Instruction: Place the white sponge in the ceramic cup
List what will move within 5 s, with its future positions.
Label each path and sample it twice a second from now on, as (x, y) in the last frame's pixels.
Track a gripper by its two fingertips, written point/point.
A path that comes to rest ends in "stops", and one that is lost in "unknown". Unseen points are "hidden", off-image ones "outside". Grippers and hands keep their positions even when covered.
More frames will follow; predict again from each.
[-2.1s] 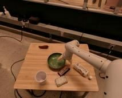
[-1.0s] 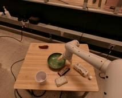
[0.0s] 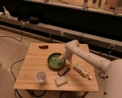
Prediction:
robot's right gripper: (70, 65)/(59, 62) (70, 65)/(59, 62) (70, 65)/(59, 61) (68, 61)/(57, 57) (68, 62)/(57, 57) (67, 63)/(57, 56) (67, 63)/(57, 56) (65, 67)/(54, 60) (69, 74)/(58, 66) (69, 76)/(59, 67) (68, 77)/(57, 68)

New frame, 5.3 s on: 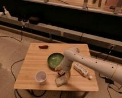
white sponge: (61, 81) (61, 81) (61, 81) (61, 81) (61, 82) (62, 81) (61, 73) (57, 68) (50, 67) (43, 68) (39, 71)
robot's right gripper: (68, 80)/(57, 71) (70, 84)/(58, 77) (71, 86)/(59, 78) (70, 87)/(59, 79) (66, 85)/(62, 81) (63, 80)/(62, 80) (64, 73)/(64, 72) (61, 67)/(61, 66) (54, 66)/(53, 66) (47, 68)/(45, 67) (48, 71)/(37, 68)

